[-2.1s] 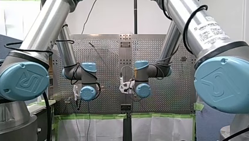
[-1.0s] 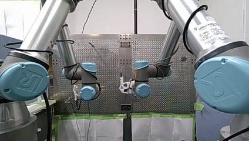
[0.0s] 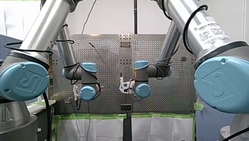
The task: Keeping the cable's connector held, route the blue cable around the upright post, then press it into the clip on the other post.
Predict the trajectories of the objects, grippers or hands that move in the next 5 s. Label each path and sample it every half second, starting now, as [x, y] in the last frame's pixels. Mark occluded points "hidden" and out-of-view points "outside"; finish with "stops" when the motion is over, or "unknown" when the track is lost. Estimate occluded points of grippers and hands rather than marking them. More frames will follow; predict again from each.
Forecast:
blue cable: [89, 102] [89, 102] [89, 102] [89, 102] [88, 102] [88, 102] [88, 102] [89, 100] [90, 96] [89, 91] [86, 87]
robot's left gripper: [98, 86] [98, 86] [98, 86] [98, 86] [97, 89] [97, 89] [97, 89] [99, 85] [98, 76] [96, 63] [92, 46]
robot's right gripper: [134, 83] [133, 83] [134, 83] [134, 83] [133, 94] [133, 95] [133, 95] [134, 86] [130, 70] [126, 52] [124, 48]

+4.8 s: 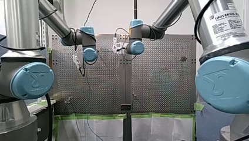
blue cable: [89, 89] [82, 84] [81, 80] [81, 81] [75, 78] [72, 78] [75, 83] [80, 88] [86, 90] [93, 93] [95, 93]
robot's left gripper: [94, 53] [91, 40] [89, 37] [85, 36] [84, 36] [82, 35] [84, 43] [85, 51] [87, 52] [87, 54] [89, 58]
robot's right gripper: [124, 49] [123, 44] [122, 36] [121, 28] [120, 34] [122, 39] [123, 44] [124, 53] [123, 64] [125, 67] [125, 72]

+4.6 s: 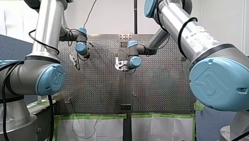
blue cable: [95, 93] [96, 93] [97, 92] [97, 93] [98, 94] [97, 94] [96, 92] [95, 91] [95, 90] [95, 89] [95, 87]
robot's right gripper: [125, 68] [125, 74] [125, 87] [127, 100] [129, 109] [135, 121] [143, 128] [148, 125] [148, 115] [149, 109] [148, 96]

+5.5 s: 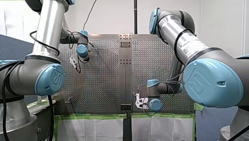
blue cable: [95, 88] [93, 88] [93, 88] [92, 88] [92, 88] [92, 87] [93, 85] [93, 83] [93, 81] stops
robot's left gripper: [87, 58] [86, 59] [83, 59] [85, 56] [85, 58] [83, 54] [84, 53] [84, 49] [83, 36] stops

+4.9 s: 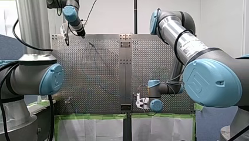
robot's left gripper: [84, 34] [85, 37] [86, 39] [85, 39] [87, 39] [92, 38] [98, 44] [105, 51] [104, 55] [102, 53] [99, 56]

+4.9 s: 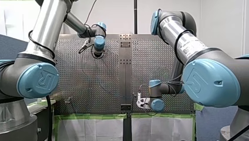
robot's left gripper: [99, 54] [98, 60] [98, 65] [97, 72] [97, 78] [102, 86] [106, 92] [113, 94] [119, 96] [123, 96] [126, 95]
robot's right gripper: [149, 101] [149, 101] [148, 101] [148, 101] [148, 102] [148, 102] [148, 101] [148, 101] [147, 101] [145, 101] [143, 100]

